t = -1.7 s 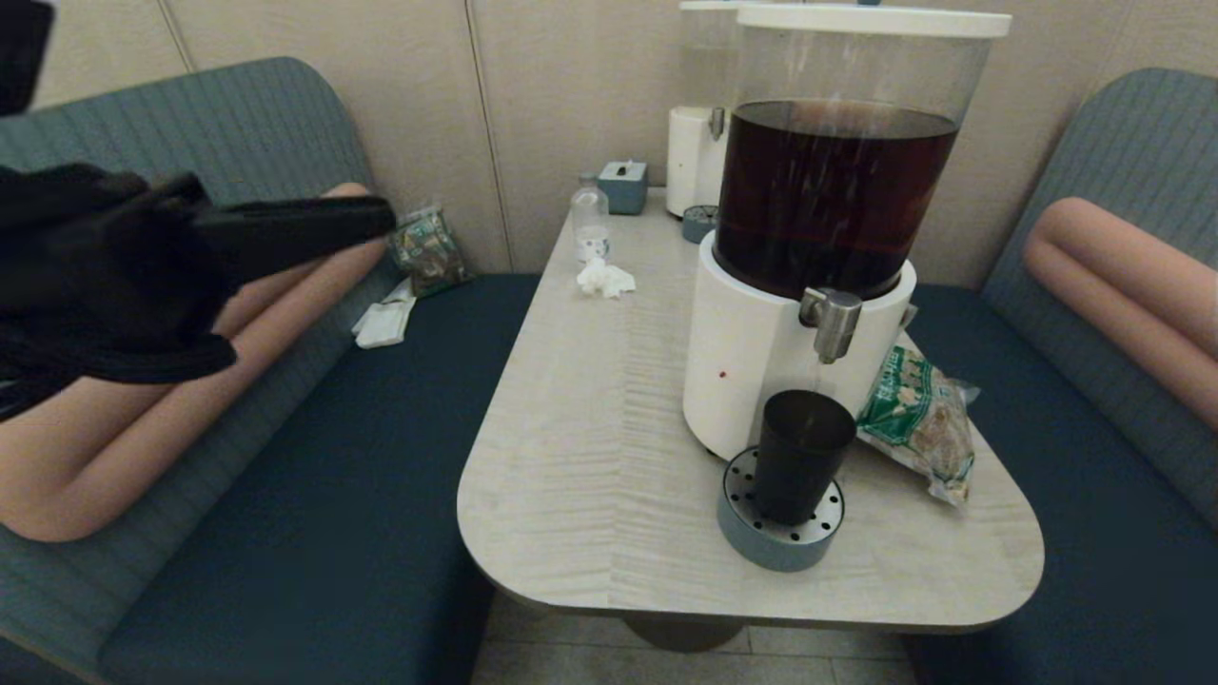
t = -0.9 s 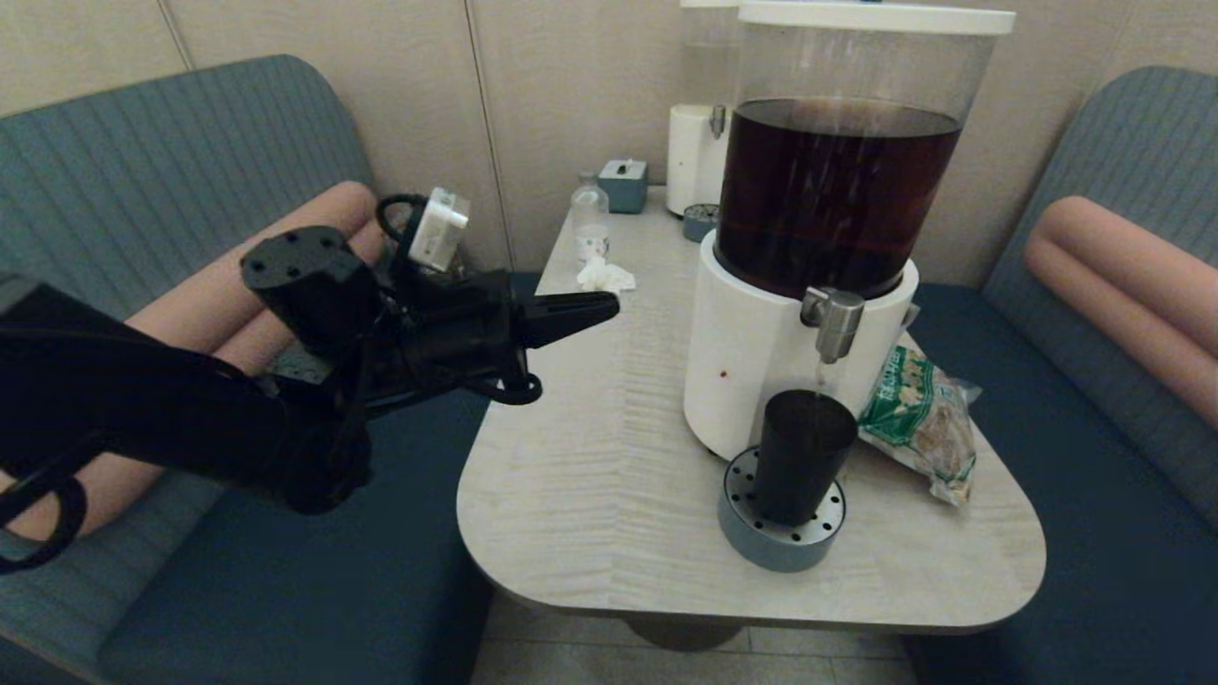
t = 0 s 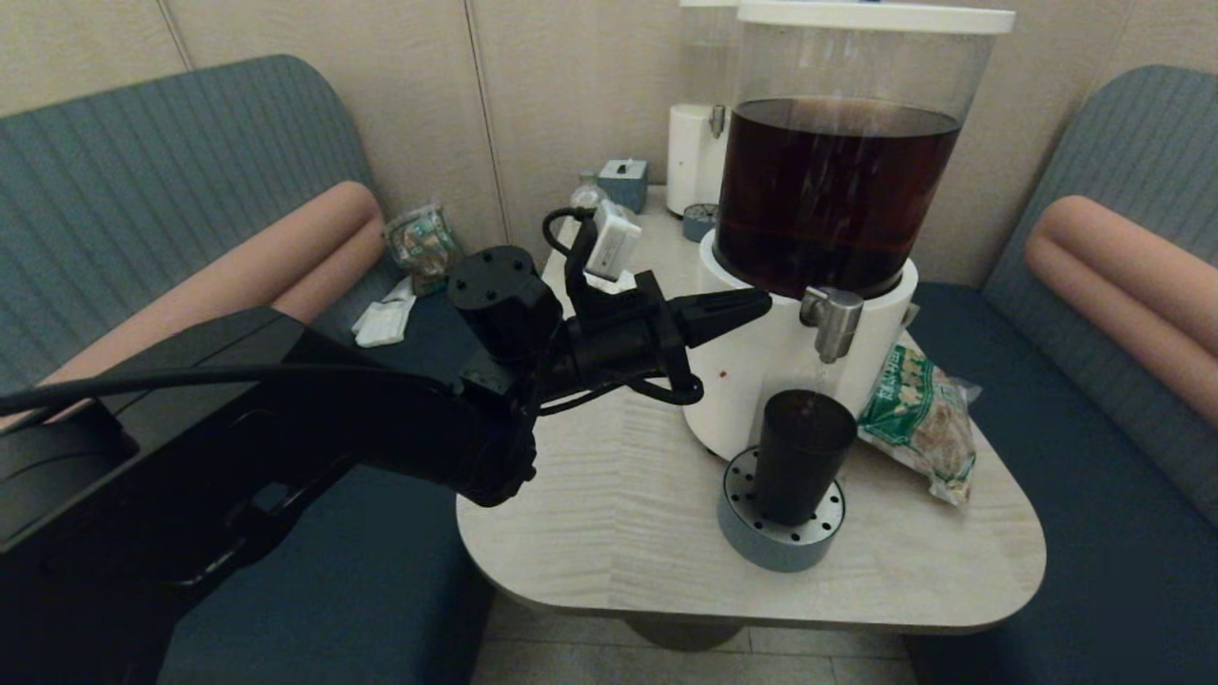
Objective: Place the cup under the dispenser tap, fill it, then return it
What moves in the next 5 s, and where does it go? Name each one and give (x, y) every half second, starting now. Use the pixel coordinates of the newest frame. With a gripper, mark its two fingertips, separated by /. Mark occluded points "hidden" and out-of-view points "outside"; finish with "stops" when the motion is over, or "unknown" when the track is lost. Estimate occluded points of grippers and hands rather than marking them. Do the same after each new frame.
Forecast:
robot's left gripper: (758, 291)/(759, 292) (789, 276)/(790, 277) (801, 276)/(802, 277) (805, 277)/(806, 279) (820, 283)/(821, 285) (828, 283)/(829, 285) (831, 267)/(833, 268) (827, 208)/(828, 209) (726, 332)/(727, 334) (645, 415)/(674, 468) (647, 410)/(684, 481)

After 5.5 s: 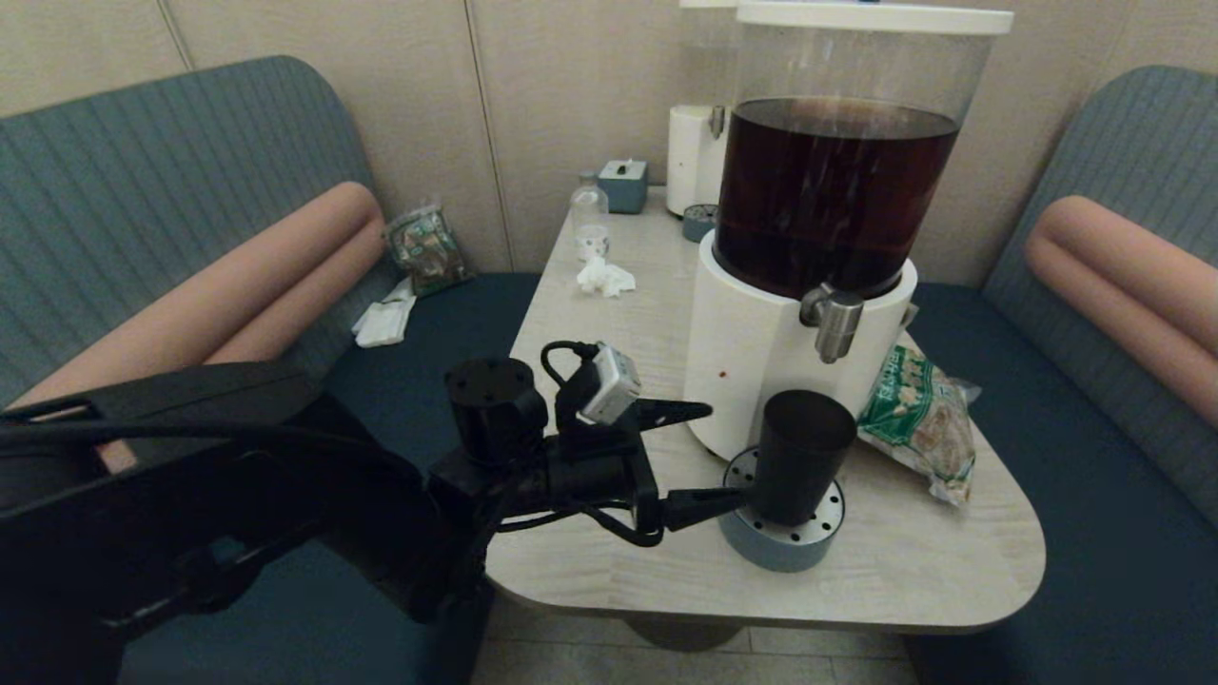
black plastic cup: (801, 457) (801, 457) (801, 457) (801, 456) (794, 444) (792, 449) (750, 452) (619, 413) (534, 365) (532, 363) (540, 375)
robot's left gripper: (706, 405)/(748, 484) (746, 422)/(790, 503) (766, 436)/(812, 516) (773, 428)/(825, 504) (780, 424)/(817, 471) (790, 433)/(825, 477) (750, 441)/(785, 484) (619, 409)/(650, 439) (525, 348)/(555, 367) (533, 362)/(561, 378) (540, 377)/(567, 393)

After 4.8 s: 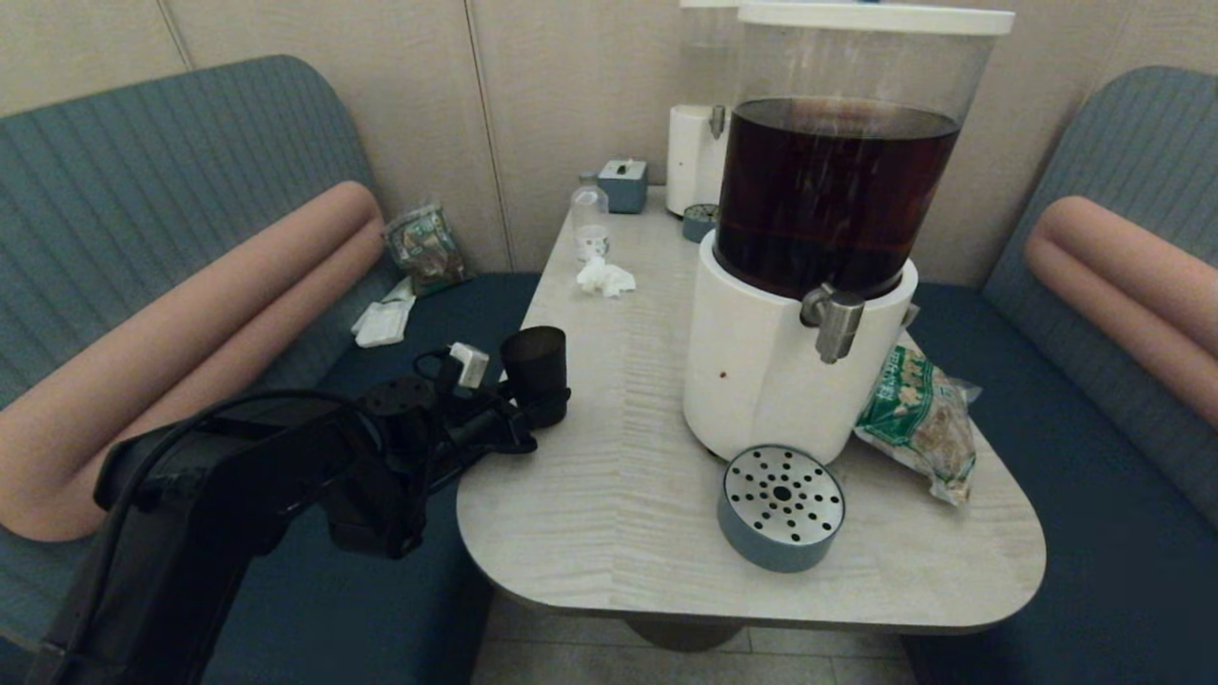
robot's left gripper: (539, 374)/(565, 390) (546, 377)/(572, 392) (558, 381)/(584, 397) (561, 385)/(588, 402) (555, 378)/(593, 402) (537, 361)/(582, 386) (525, 360)/(573, 388) (511, 364)/(562, 394) (458, 368)/(506, 401) (320, 297)/(321, 298) outside

